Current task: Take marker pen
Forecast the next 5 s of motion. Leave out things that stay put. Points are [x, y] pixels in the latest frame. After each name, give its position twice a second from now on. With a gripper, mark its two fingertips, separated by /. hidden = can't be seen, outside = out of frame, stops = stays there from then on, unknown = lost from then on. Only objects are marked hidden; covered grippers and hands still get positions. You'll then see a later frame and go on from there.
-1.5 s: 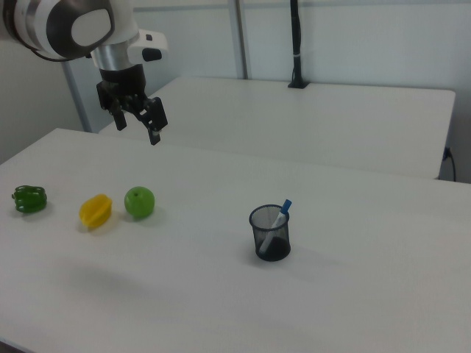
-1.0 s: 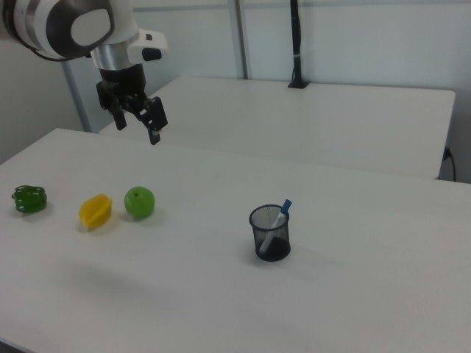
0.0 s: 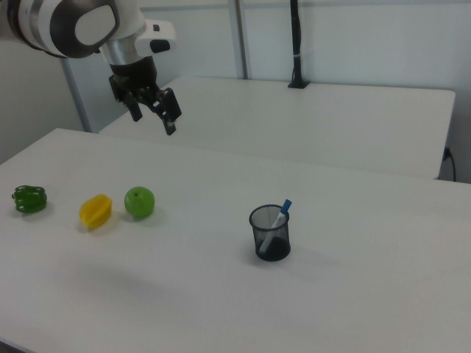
blue and white marker pen: [275, 227] [275, 227] [275, 227] [275, 227] [275, 227] [275, 228] [276, 217] [278, 202] [279, 187] [251, 159] [216, 151]
gripper: [172, 132]/[141, 120] [231, 137]/[204, 124] [272, 157]/[247, 144] [290, 184]/[268, 172] [295, 207]/[278, 199] [298, 212]/[284, 205] [294, 209]/[289, 207] [295, 202]/[289, 200] [293, 169]/[288, 167] [275, 133]/[270, 131] [218, 116]/[213, 114]

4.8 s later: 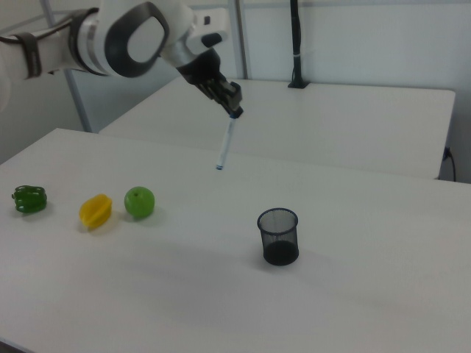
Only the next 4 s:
blue and white marker pen: [227, 140] [197, 172] [166, 203] [144, 228] [146, 233] [147, 239] stops
gripper: [241, 115]/[235, 112] [182, 137]/[177, 135] [168, 182]/[163, 179] [160, 215]/[155, 212] [162, 223]/[157, 221] [169, 226]/[150, 220] [174, 211]/[146, 203] [167, 176]/[139, 168] [135, 152]/[109, 142]

